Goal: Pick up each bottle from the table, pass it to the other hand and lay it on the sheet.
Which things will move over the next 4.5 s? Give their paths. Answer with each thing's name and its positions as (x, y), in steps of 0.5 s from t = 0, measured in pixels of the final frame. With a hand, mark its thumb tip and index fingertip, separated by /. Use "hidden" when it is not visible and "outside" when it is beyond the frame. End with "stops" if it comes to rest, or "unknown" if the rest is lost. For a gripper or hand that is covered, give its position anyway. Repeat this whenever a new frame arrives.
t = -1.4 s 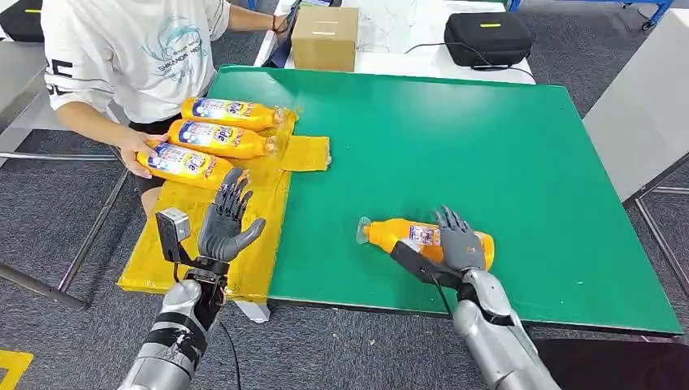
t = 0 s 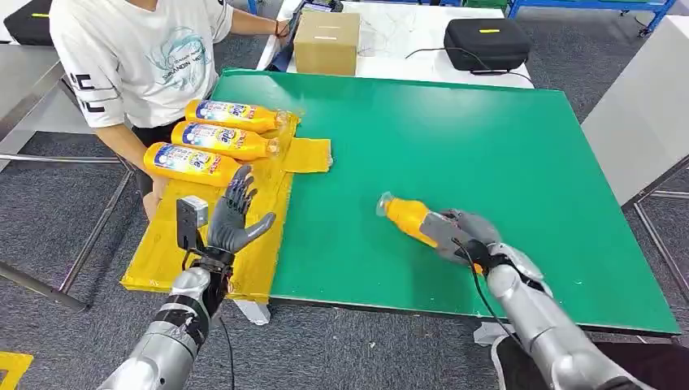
orange detergent bottle: (435, 232) (360, 195) (320, 180) (293, 173) (285, 172) (279, 172) (243, 184) (207, 196) (212, 225) (223, 220)
left robot hand: (273, 215)/(256, 190) (293, 204)/(273, 177) (310, 201)/(286, 178) (311, 205)/(291, 175) (305, 204)/(298, 172) (309, 195)/(300, 169) (269, 203)/(266, 171) (229, 211)/(232, 172) (228, 242)/(239, 205) (234, 247)/(245, 198)
right robot hand: (436, 246)/(439, 212) (364, 226)/(377, 187) (325, 217)/(341, 174) (299, 213)/(315, 168) (290, 213)/(306, 166) (282, 225)/(305, 168) (309, 216)/(344, 161) (335, 207)/(383, 153) stops

